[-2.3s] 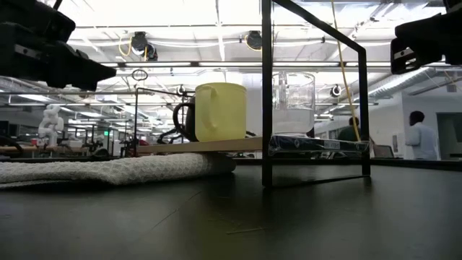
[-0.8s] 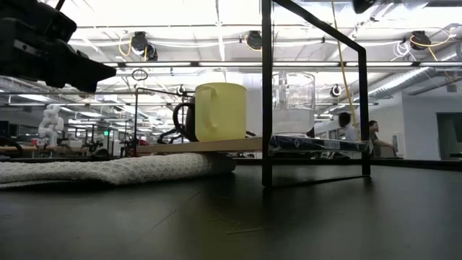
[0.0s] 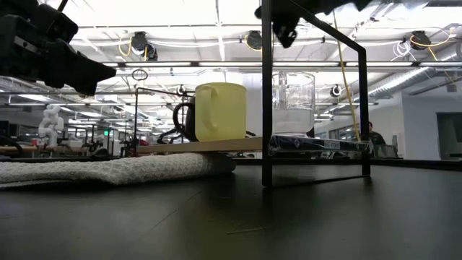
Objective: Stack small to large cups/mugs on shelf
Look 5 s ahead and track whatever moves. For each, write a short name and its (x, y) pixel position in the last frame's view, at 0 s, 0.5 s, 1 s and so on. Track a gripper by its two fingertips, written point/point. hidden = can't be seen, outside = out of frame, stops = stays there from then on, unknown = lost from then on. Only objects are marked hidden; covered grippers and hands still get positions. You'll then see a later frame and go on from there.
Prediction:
left gripper: (115, 73)/(113, 72) (114, 78)/(113, 76) (114, 82)/(112, 81) (113, 86)/(112, 85) stops
right gripper: (256, 12)/(257, 14) (245, 30)/(247, 32) (234, 48)/(236, 49) (226, 63)/(229, 65) (227, 69)/(233, 75) (229, 76)/(238, 85) (231, 83)/(241, 93) (233, 91)/(242, 100) (232, 89)/(242, 100) (235, 95)/(247, 108) (236, 95)/(249, 107)

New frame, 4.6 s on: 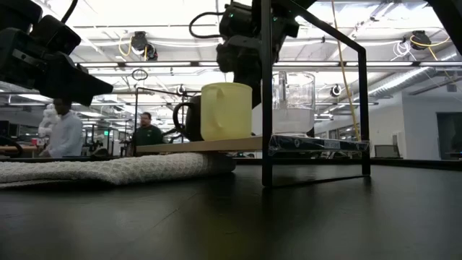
left gripper: (112, 90)/(110, 88) (112, 90)/(110, 88) (111, 92)/(110, 91) (110, 97)/(109, 95) (110, 99)/(108, 97) stops
right gripper: (235, 96)/(248, 109) (236, 95)/(250, 106) (236, 96)/(250, 102) (240, 99)/(248, 103) (242, 98)/(250, 102) (243, 97)/(251, 101) (242, 97)/(250, 101) (239, 96)/(249, 100) (236, 95)/(246, 100) (233, 88)/(244, 94) (231, 70)/(241, 77)

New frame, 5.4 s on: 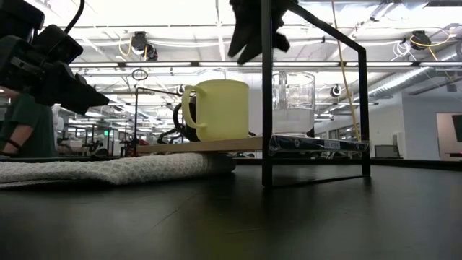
left gripper: (109, 102)/(108, 100) (108, 102)/(107, 101) (110, 97)/(108, 96) (114, 82)/(112, 80) (118, 80)/(116, 79) (118, 87)/(117, 86) (119, 89)/(118, 87) (121, 90)/(119, 89) (121, 90)/(119, 89) (121, 87)/(120, 85) (118, 77)/(117, 76)
right gripper: (230, 56)/(239, 64) (250, 50)/(254, 54) (275, 48)/(276, 50) (300, 40)/(301, 42) (311, 44)/(311, 46) (303, 34)/(304, 36) (303, 22)/(304, 24) (326, 27)/(326, 29) (335, 58)/(336, 60) (343, 78)/(344, 79) (343, 71)/(344, 73)

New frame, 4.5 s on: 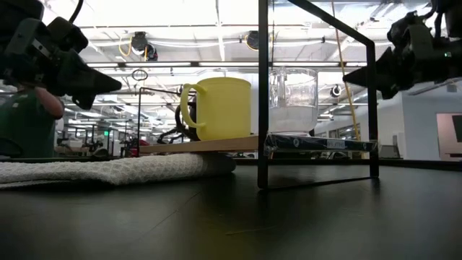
left gripper: (121, 87)/(120, 85) (118, 77)/(117, 76) (120, 78)/(118, 77) (127, 87)/(126, 86) (134, 86)/(133, 84) (116, 51)/(115, 49) (153, 61)/(152, 59) (157, 56)/(155, 55) (173, 67)/(172, 65) (190, 77)/(189, 76) (194, 88)/(193, 87)
right gripper: (343, 78)/(344, 79) (343, 71)/(344, 73) (348, 61)/(349, 63) (358, 50)/(358, 52) (359, 51)/(360, 53) (359, 51)/(360, 53) (359, 48)/(360, 51) (359, 51)/(360, 53) stops

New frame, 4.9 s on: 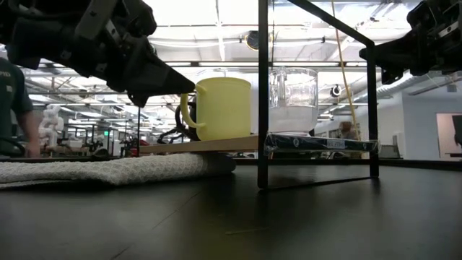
left gripper: (194, 87)/(193, 86) (194, 93)/(194, 91) (193, 101)/(194, 100) (199, 64)/(198, 62) (188, 54)/(186, 52) (179, 51)/(177, 49) (158, 34)/(156, 31) (131, 55)/(129, 53) (125, 54)/(123, 52) (125, 49)/(123, 47) (125, 47)/(124, 44)
right gripper: (359, 53)/(360, 55) (359, 53)/(360, 55) (359, 53)/(360, 55) (359, 56)/(360, 58) (360, 60)/(361, 62) (362, 49)/(363, 51) (377, 28)/(378, 30) (396, 3)/(398, 5) outside outside outside

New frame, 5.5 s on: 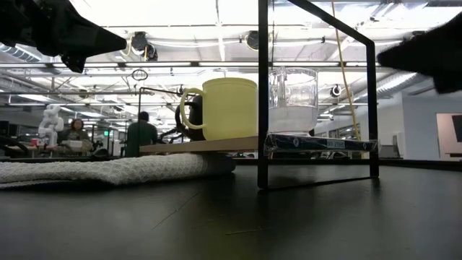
right gripper: (378, 57)/(379, 61) (350, 84)/(351, 89) (318, 95)/(319, 100) (304, 94)/(305, 98) (291, 92)/(291, 96) (276, 93)/(277, 97) (261, 97)/(262, 102) (278, 74)/(278, 78) (292, 56)/(293, 60) outside (417, 6)/(418, 11)

